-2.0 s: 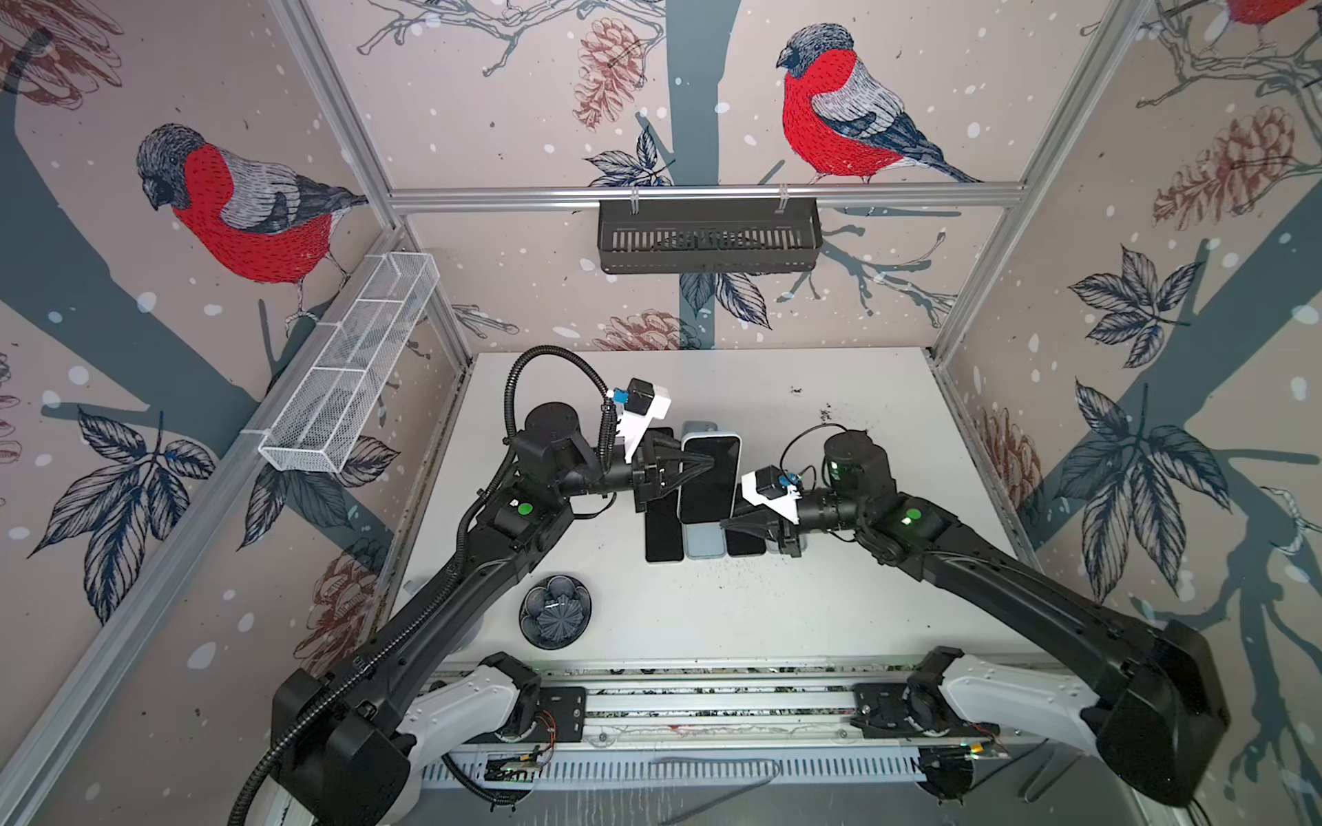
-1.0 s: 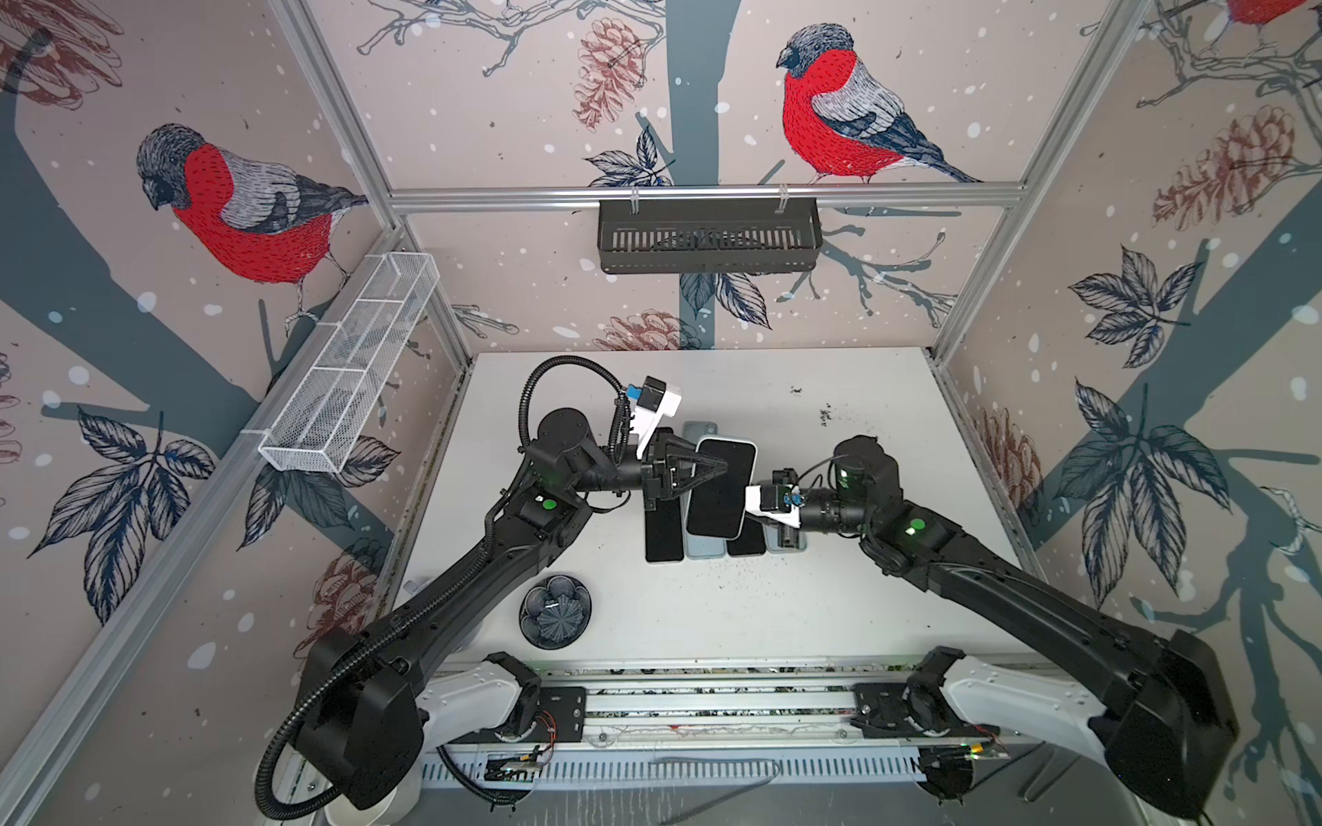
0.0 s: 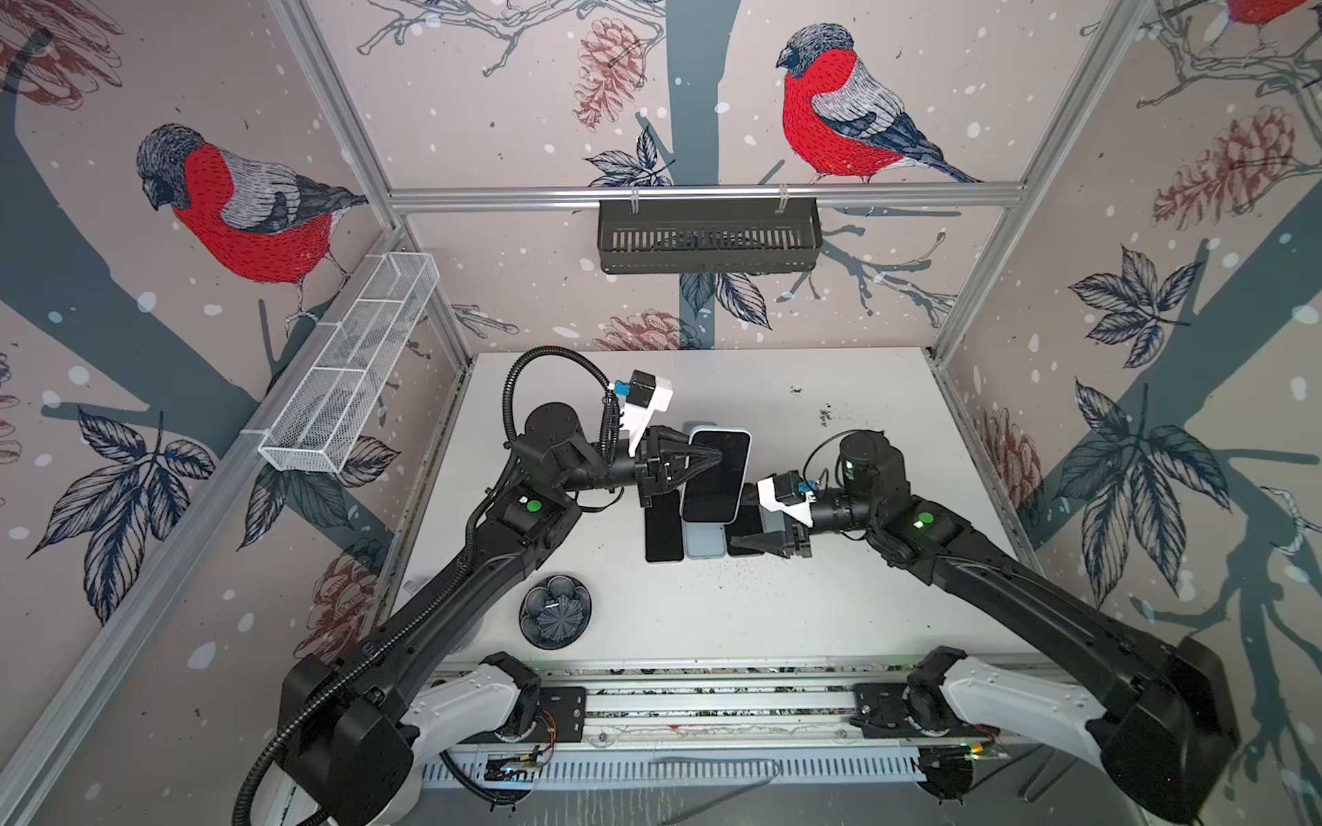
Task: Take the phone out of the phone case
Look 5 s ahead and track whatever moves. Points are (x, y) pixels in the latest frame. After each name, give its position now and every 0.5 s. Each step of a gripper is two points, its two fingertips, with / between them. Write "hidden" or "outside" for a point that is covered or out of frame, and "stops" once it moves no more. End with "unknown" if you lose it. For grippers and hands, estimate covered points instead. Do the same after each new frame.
black smartphone: (715, 475) (722, 480) (729, 475) (739, 455) (747, 449) (753, 446) (758, 448) (766, 459) (771, 450) stops
light blue phone case: (715, 475) (722, 480) (730, 476) (739, 457) (747, 451) (753, 448) (758, 448) (766, 460) (772, 451) stops
robot's left gripper: (719, 450)/(720, 455) (724, 454)/(726, 458) (743, 455)/(743, 459) (740, 422)/(741, 421) (746, 419)/(746, 418) (752, 415)/(752, 414) (758, 421)/(759, 420) (770, 433)/(770, 432) (755, 420)/(762, 406) (760, 407)/(794, 416) (753, 439)/(783, 461)
robot's right gripper: (732, 541)/(729, 505) (728, 533)/(725, 508) (732, 533)/(732, 528) (761, 534)/(778, 496) (762, 507)/(776, 480) (769, 503)/(782, 478) (771, 494)/(778, 477) (779, 482)/(779, 482) (791, 468)/(791, 468) (793, 449)/(793, 449) (788, 445)/(788, 445)

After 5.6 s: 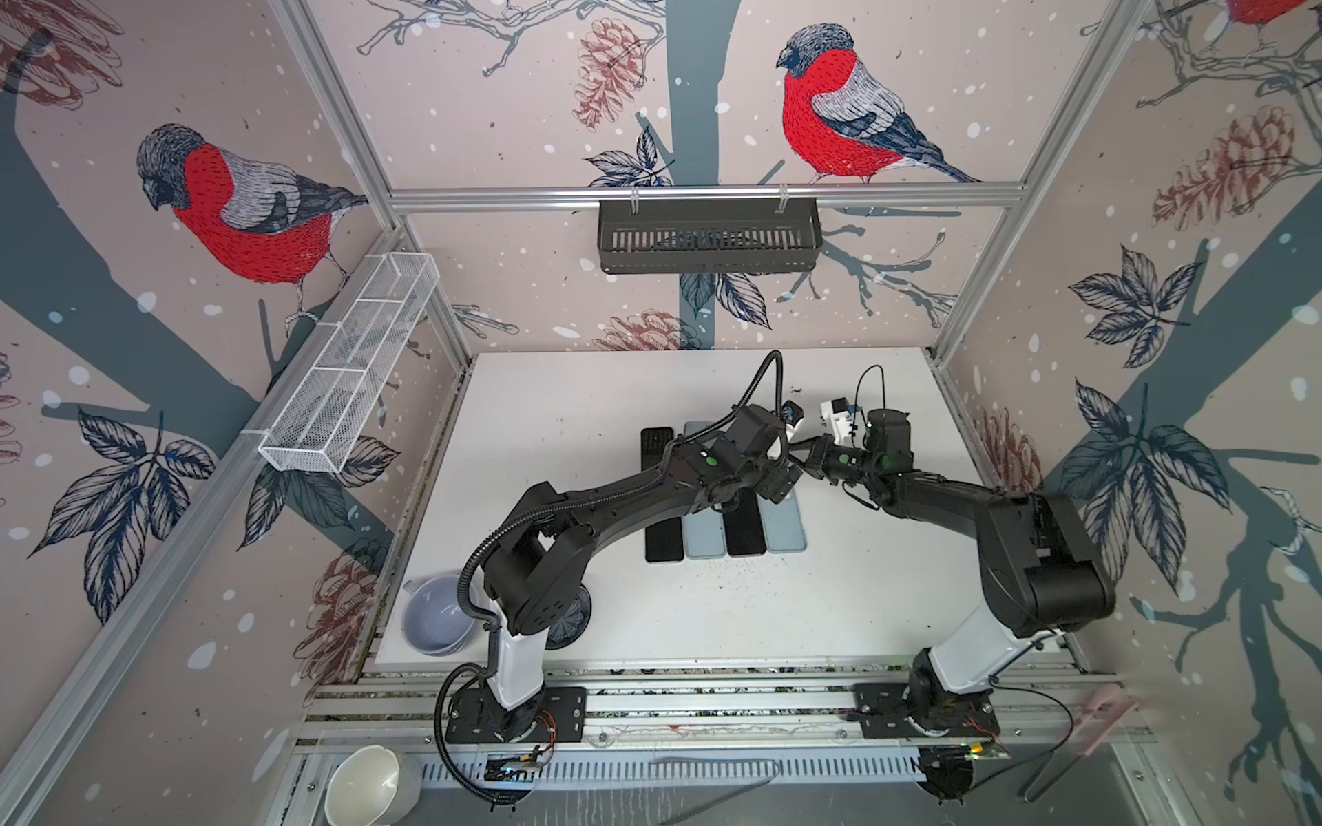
black smartphone: (775, 444) hidden hidden hidden (758, 409) (753, 425) (747, 437) (742, 442) (735, 440) stops
robot's left gripper: (761, 444)/(795, 472) (755, 442)/(783, 464) (760, 448)/(764, 451) (747, 407)/(751, 410) (757, 413)/(760, 416) (758, 430)/(761, 433) (748, 442)/(750, 445) (752, 451)/(757, 457) (747, 439)/(771, 460) (690, 408)/(738, 423) (645, 428)/(699, 435)
robot's right gripper: (784, 448)/(784, 448) (783, 447)/(783, 447) (781, 448)/(781, 448) (800, 439)/(800, 439) (811, 434)/(811, 435) (814, 435)/(814, 435) (811, 436)/(812, 436) (802, 434)/(802, 435) (793, 435)/(794, 436) (788, 444)/(788, 444) (783, 443)/(783, 443)

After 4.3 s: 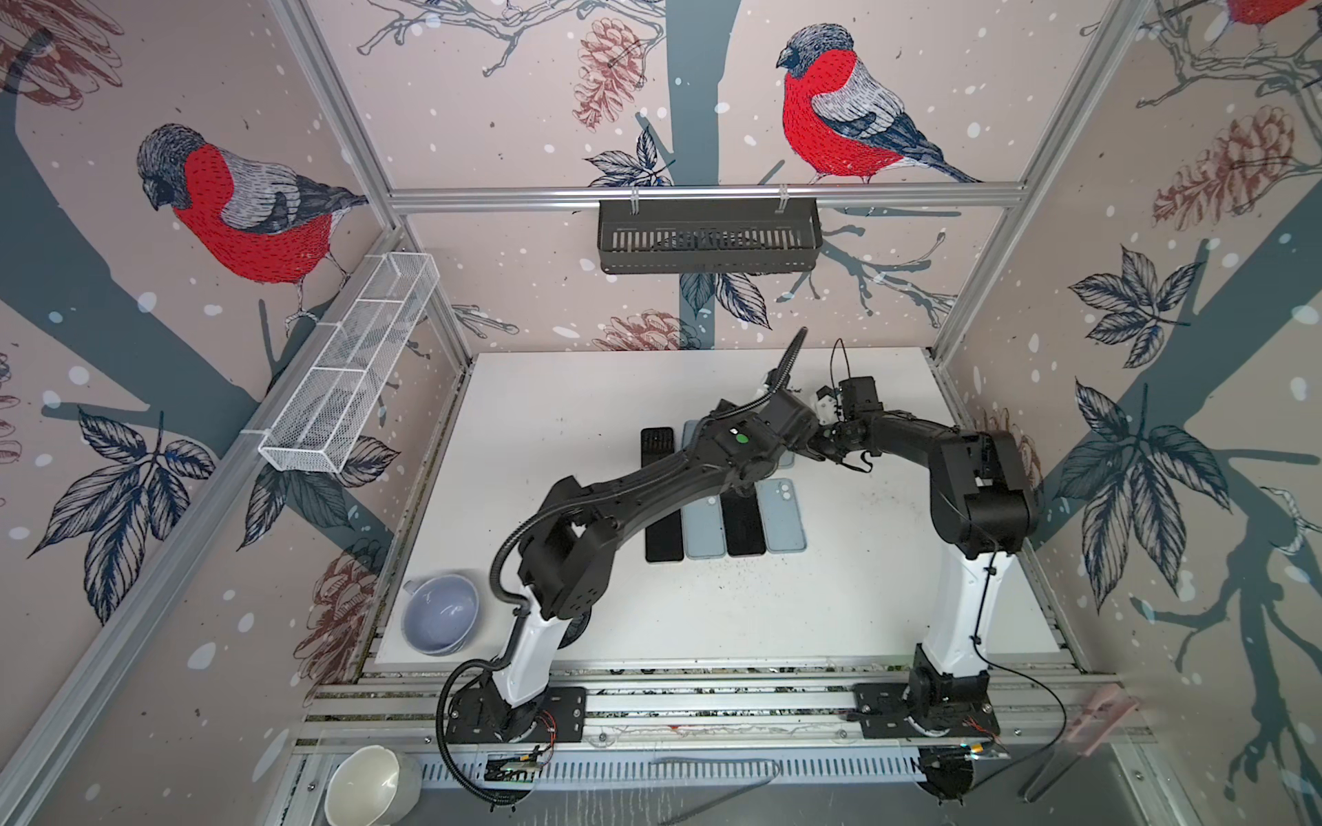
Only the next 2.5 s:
robot's left gripper: (723, 411)/(765, 430) (658, 421)/(710, 431) (627, 436)/(682, 439) (573, 457)/(627, 449) (490, 505)/(543, 485) (505, 487)/(557, 479)
robot's right gripper: (791, 443)/(792, 443) (786, 443)/(786, 443) (777, 442)/(779, 442) (800, 430)/(836, 439) (878, 486)/(929, 498) (870, 476)/(924, 483)

